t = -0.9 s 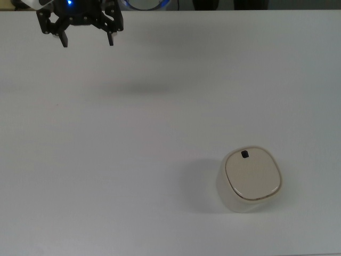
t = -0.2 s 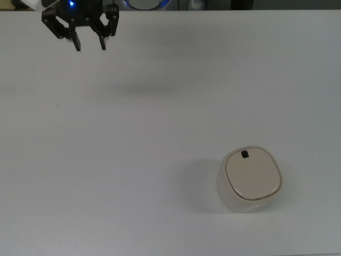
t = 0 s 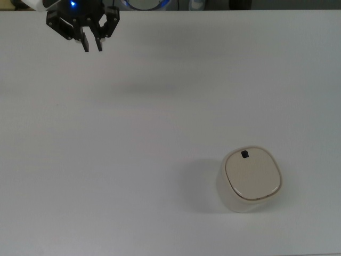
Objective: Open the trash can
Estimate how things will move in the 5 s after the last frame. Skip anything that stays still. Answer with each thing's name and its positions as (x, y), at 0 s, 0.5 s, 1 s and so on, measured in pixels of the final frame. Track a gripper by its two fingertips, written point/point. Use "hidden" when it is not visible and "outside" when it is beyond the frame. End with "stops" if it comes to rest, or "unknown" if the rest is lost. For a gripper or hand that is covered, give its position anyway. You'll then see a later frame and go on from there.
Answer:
gripper: (89, 49)/(102, 48) (124, 60)/(124, 60) (195, 106)/(196, 106) (244, 144)/(245, 144) (257, 150)/(257, 150) (255, 153)/(255, 153) (232, 133)/(232, 133) (142, 74)/(156, 70) (80, 49)/(116, 44) (73, 40)/(115, 40) (78, 41)/(120, 41)

